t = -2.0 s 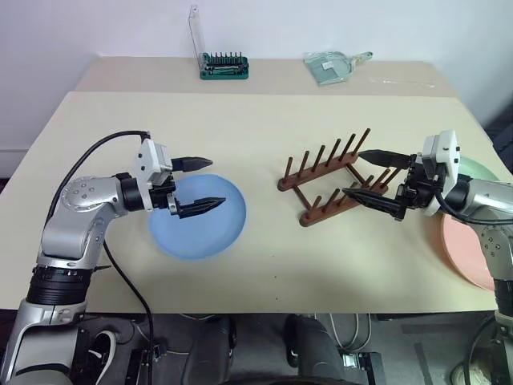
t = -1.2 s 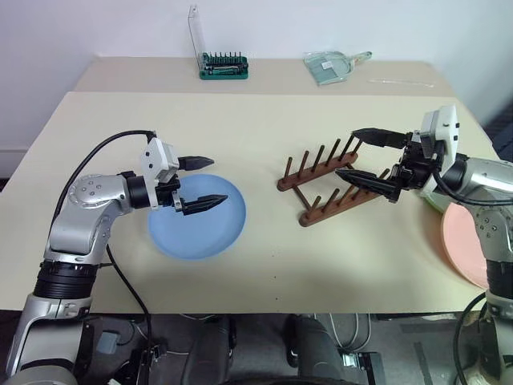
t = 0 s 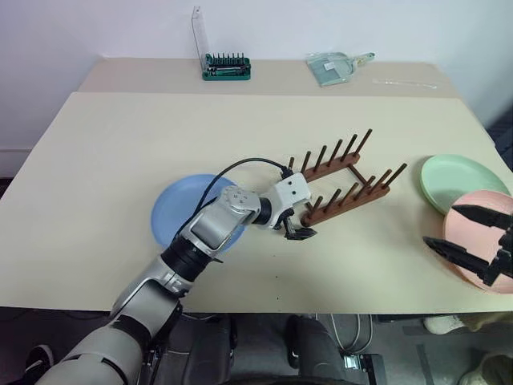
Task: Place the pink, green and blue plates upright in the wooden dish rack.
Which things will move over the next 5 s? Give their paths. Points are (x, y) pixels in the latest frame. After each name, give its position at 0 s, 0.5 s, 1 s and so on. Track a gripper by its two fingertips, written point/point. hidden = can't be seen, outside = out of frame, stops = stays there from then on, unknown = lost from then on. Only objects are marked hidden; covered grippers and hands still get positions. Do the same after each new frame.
wooden dish rack: (339, 180) (345, 180) (349, 177) (353, 186) (354, 188) (354, 188) (354, 188) (356, 184) (355, 170) (353, 159) (350, 157)
left gripper: (309, 209)/(317, 233) (314, 217)/(319, 225) (307, 208)/(311, 215) (303, 208)/(306, 220) (296, 181)/(302, 209) (306, 201)/(309, 205) (313, 238)/(314, 244) (317, 215)/(318, 220) (308, 197)/(310, 202) (302, 184)/(304, 189) (291, 168)/(294, 179)
right gripper: (451, 207)/(422, 238) (453, 208)/(422, 237) (446, 191)/(414, 222) (440, 186)/(410, 217) (411, 188)/(386, 219) (381, 221)/(378, 225) (366, 223)/(365, 227) (366, 221)/(364, 225) (371, 203)/(368, 206) (371, 186)/(368, 190) (378, 177)/(371, 186)

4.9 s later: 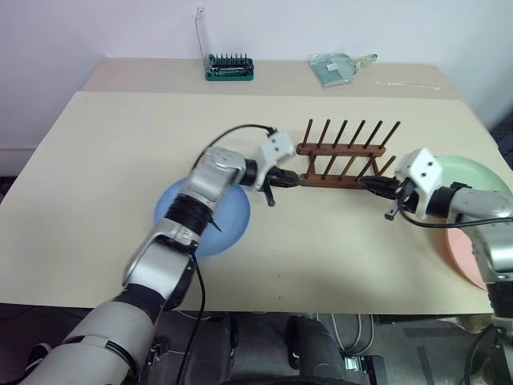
pink plate: (495, 240) (495, 240) (495, 240) (495, 240) (485, 216) (461, 153) (436, 90) (432, 93) (414, 111) (406, 128) (418, 135)
left gripper: (299, 176)/(301, 182) (259, 132)/(266, 166) (269, 155)/(267, 195) (268, 156)/(266, 196) (265, 154)/(265, 194) (259, 148)/(261, 188) (253, 142)/(258, 182) stops
right gripper: (361, 178)/(359, 183) (450, 173)/(418, 197) (483, 239)/(446, 257) (464, 253)/(449, 261) (461, 228)/(455, 231) (467, 151)/(462, 154) (473, 73)/(470, 76) (473, 73)/(469, 75) (445, 93)/(442, 95) (437, 103)/(432, 105) (473, 130)/(443, 143)

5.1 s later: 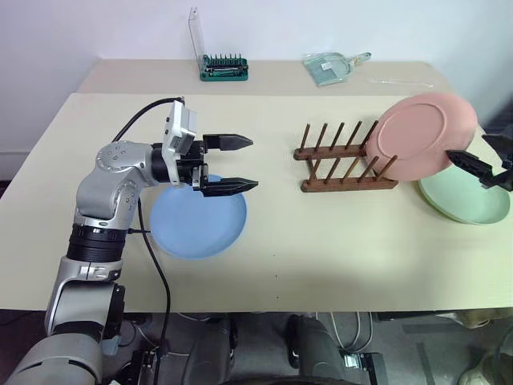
pink plate: (422, 136) (421, 138) (421, 138) (421, 138) (410, 135) (421, 138) stops
green plate: (466, 189) (466, 189) (464, 189) (472, 178) hidden (450, 16) (414, 85) (391, 100) (386, 111) (377, 125) (372, 132)
left gripper: (254, 143)/(259, 183) (256, 140)/(261, 181) (262, 142)/(265, 186) (265, 145)/(269, 191) (266, 143)/(271, 188) (273, 142)/(282, 183) (275, 147)/(286, 187) (277, 148)/(287, 188) (277, 147)/(288, 188) (278, 147)/(289, 188) (266, 149)/(278, 186)
right gripper: (482, 136)/(446, 152) (472, 149)/(443, 163) (451, 184)/(423, 201) (450, 191)/(445, 195) outside (502, 10)/(497, 14) (442, 80)/(438, 81) (415, 98)/(411, 99) (404, 109)/(400, 111) (412, 105)/(400, 107) (417, 92)/(403, 101)

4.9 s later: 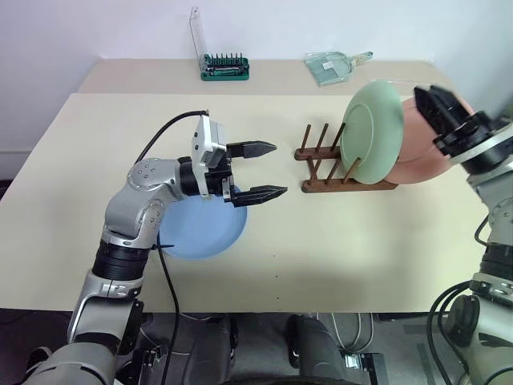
blue plate: (198, 217) (198, 217) (198, 217) (198, 217) (203, 217) (210, 190) (226, 34) (251, 6) (277, 21) (289, 17) (313, 9)
left gripper: (277, 148)/(288, 188) (223, 154)/(240, 176) (139, 157)/(154, 181) (149, 183)/(159, 181) (160, 199)/(168, 198) (169, 186)/(175, 183) (178, 63)/(183, 58) (208, 53)/(212, 48) (230, 71)/(234, 66) (242, 71)/(251, 64) (240, 69)/(263, 54)
right gripper: (431, 86)/(414, 87) (359, 117)/(358, 156) (337, 123)/(338, 158) (326, 125)/(325, 158) (328, 127)/(325, 159) (327, 111)/(318, 146) (313, 28)/(282, 83) (273, 73)/(261, 124) (278, 53)/(269, 101) (273, 76)/(271, 96) (293, 64)/(293, 71)

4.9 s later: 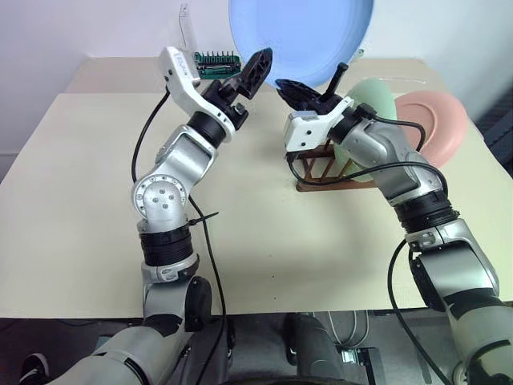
blue plate: (301, 11) (361, 0) (353, 28) (356, 78) (355, 85) (353, 89) (349, 97) (341, 118) (328, 132) stops
left gripper: (248, 69)/(270, 49) (205, 69)/(236, 74) (196, 87)/(220, 115) (207, 134)/(220, 168) (210, 136)/(224, 172) (212, 138)/(227, 174) (212, 137)/(227, 173) (212, 136)/(227, 171) (213, 135)/(228, 171) (220, 140)/(234, 176) (231, 142)/(243, 180)
right gripper: (276, 80)/(277, 89) (361, 0)/(356, 0) (388, 0)/(383, 0) (386, 42)/(382, 43) (386, 50)/(382, 52) (385, 53)/(381, 55) (381, 62)/(377, 64) (368, 83)/(370, 75) (358, 88)/(372, 63) (459, 81)/(460, 64) (483, 111)/(477, 106)

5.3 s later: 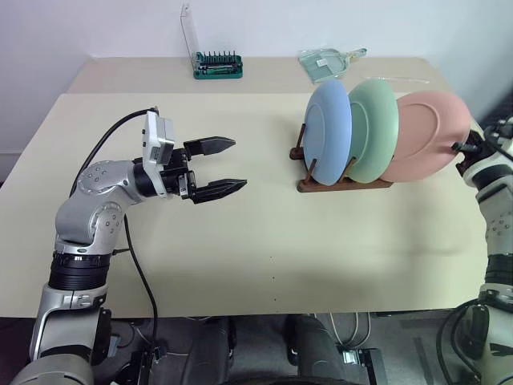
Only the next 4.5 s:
wooden dish rack: (351, 160) (343, 160) (336, 162) (326, 161) (319, 161) stops
pink plate: (417, 136) (410, 135) (402, 138) (392, 139) (388, 143) (388, 143) (388, 143) (387, 142) (386, 140) (389, 143)
green plate: (368, 131) (360, 132) (351, 134) (339, 134) (333, 133) stops
blue plate: (328, 132) (320, 133) (309, 133) (298, 133) (292, 132) stops
left gripper: (236, 142)/(248, 181) (235, 142)/(247, 181) (234, 142)/(246, 180) (231, 139)/(244, 177) (233, 129)/(244, 166) (239, 120)/(247, 155) (243, 121)/(249, 156) (238, 125)/(246, 161) (235, 126)/(245, 162) (233, 125)/(244, 161)
right gripper: (465, 132)/(460, 136) (456, 107)/(452, 111) (445, 98)/(441, 101) (431, 91)/(428, 95) (436, 81)/(432, 84) (454, 70)/(449, 73) (451, 93)/(446, 96) (433, 111)/(429, 113) (437, 111)/(433, 113) (433, 102)/(429, 103)

